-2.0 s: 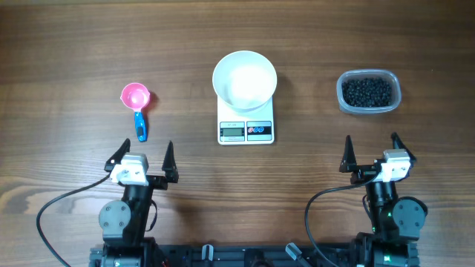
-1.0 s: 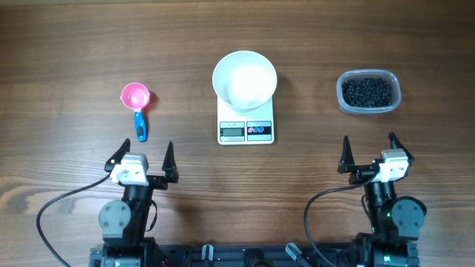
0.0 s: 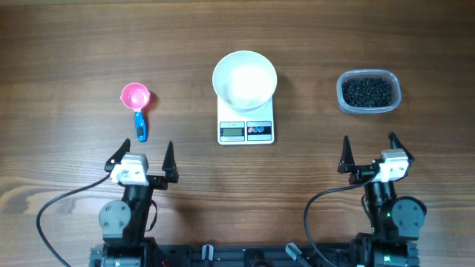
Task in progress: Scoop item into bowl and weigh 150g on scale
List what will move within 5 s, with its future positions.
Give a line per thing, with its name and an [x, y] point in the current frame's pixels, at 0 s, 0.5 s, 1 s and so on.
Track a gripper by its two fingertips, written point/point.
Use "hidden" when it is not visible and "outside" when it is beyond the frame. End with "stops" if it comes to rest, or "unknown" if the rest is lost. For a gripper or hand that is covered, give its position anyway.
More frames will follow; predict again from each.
robot's left gripper: [130, 140]/[170, 144] [130, 140]/[170, 144] [130, 140]/[170, 144] [130, 140]/[170, 144] [130, 140]/[170, 144] [128, 140]/[168, 143] [126, 131]/[168, 136] [111, 74]/[146, 68] [106, 94]/[137, 84] [116, 99]/[134, 95] [126, 100]/[129, 100]

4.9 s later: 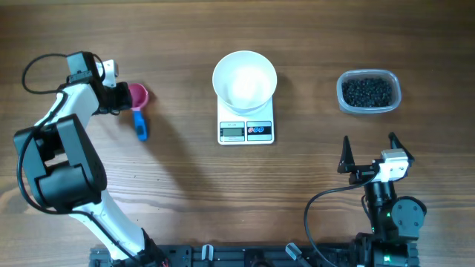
pink scoop with blue handle: [137, 106] [134, 88] [151, 76] [169, 64] [186, 54] [204, 55] [221, 67] [222, 74] [222, 74] [222, 74] [229, 72]
robot's left gripper: [123, 101]/[132, 99] [125, 84]/[126, 84] [153, 57]/[153, 57] [162, 59]/[162, 59] [179, 59]/[179, 59] [199, 63]/[199, 63] [211, 79]/[211, 79] [210, 85]/[211, 84] [210, 85]/[210, 85] [210, 88]/[211, 83] [208, 87]/[213, 74]
robot's right gripper: [346, 137]/[389, 134] [346, 137]/[389, 134] [346, 137]/[389, 134] [326, 146]/[358, 133] [320, 114]/[345, 101] [262, 61]/[282, 63] [241, 69]/[256, 74] [235, 79]/[244, 80] [235, 82]/[239, 82] [236, 82]/[237, 82] [245, 78]/[246, 78]

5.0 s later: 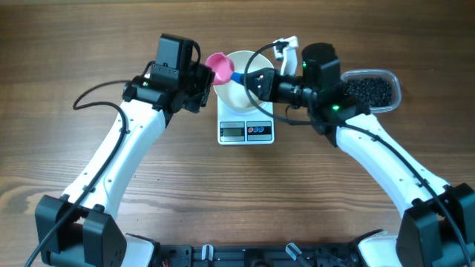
pink scoop with blue handle: [229, 72] [291, 54] [333, 68] [351, 73] [351, 73] [351, 74] [351, 76] [351, 76] [352, 76] [352, 76] [358, 78]
robot's left gripper: [208, 87]/[213, 74] [209, 74]/[209, 74] [253, 128]/[253, 128] [258, 132]/[258, 132] [254, 127]/[254, 127] [253, 127]/[253, 127] [253, 128]/[253, 128] [254, 129]/[254, 129] [242, 132]/[242, 132] [216, 127]/[216, 127] [203, 117]/[203, 117]
robot's right gripper: [245, 78]/[246, 78] [308, 63]/[309, 63] [360, 81]/[362, 82] [361, 83]/[362, 84] [361, 83]/[362, 84] [361, 83]/[362, 84] [361, 85]/[362, 86] [361, 85]/[363, 86] [361, 86]/[363, 87] [361, 86]/[363, 87] [366, 86]/[367, 87]

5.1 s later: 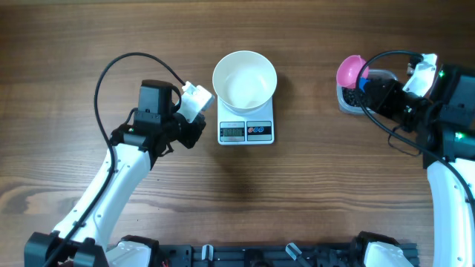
pink scoop with blue handle: [359, 78] [360, 78] [361, 79] [361, 79] [359, 80] [356, 86] [378, 83] [390, 83] [390, 84] [379, 90] [386, 95]
robot's left gripper: [204, 117]/[204, 117] [208, 126]/[208, 126] [211, 125]/[211, 125] [202, 111]/[219, 140] stops
robot's right gripper: [367, 86]/[369, 87] [369, 86]/[371, 87] [369, 86]/[371, 87] [369, 86]/[371, 87] [367, 87]/[368, 88] [364, 93]/[366, 94] [377, 102]/[378, 103] [393, 90]/[395, 90] [398, 89]/[400, 90] [376, 99]/[378, 99] [386, 103]/[388, 103]

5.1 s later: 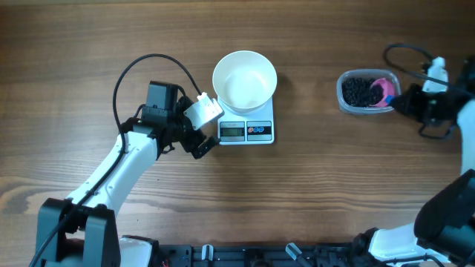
pink scoop with blue handle: [388, 96] [387, 90] [343, 75] [282, 67] [252, 75] hidden hidden [390, 68] hidden [368, 94] [362, 90]
robot's right gripper: [393, 103]/[395, 104] [397, 97]/[398, 98] [366, 83]/[366, 84] [282, 80]/[283, 80] [254, 85]/[256, 85] [252, 91]/[254, 90] [261, 84]/[263, 83] [390, 83]/[392, 83] [379, 102]/[381, 102] [361, 104]/[363, 104] [382, 105]/[383, 106]

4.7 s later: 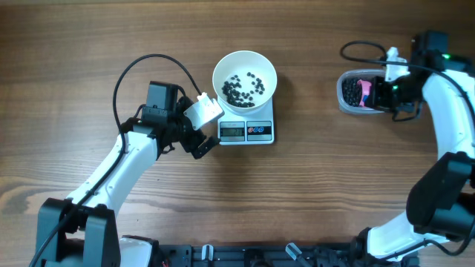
pink scoop with blue handle: [368, 94] [358, 87] [348, 80] [342, 76] hidden hidden hidden [406, 76] [378, 86] [366, 95] [375, 96]
robot's right gripper: [367, 104]/[369, 104] [393, 106]/[394, 107] [393, 97]/[394, 98] [322, 72]/[323, 73] [269, 83]/[271, 83] [267, 79]/[269, 78] [301, 67]/[303, 66] [401, 93]/[403, 93] [366, 104]/[367, 104] [362, 106]/[363, 107] [389, 108]/[390, 109]

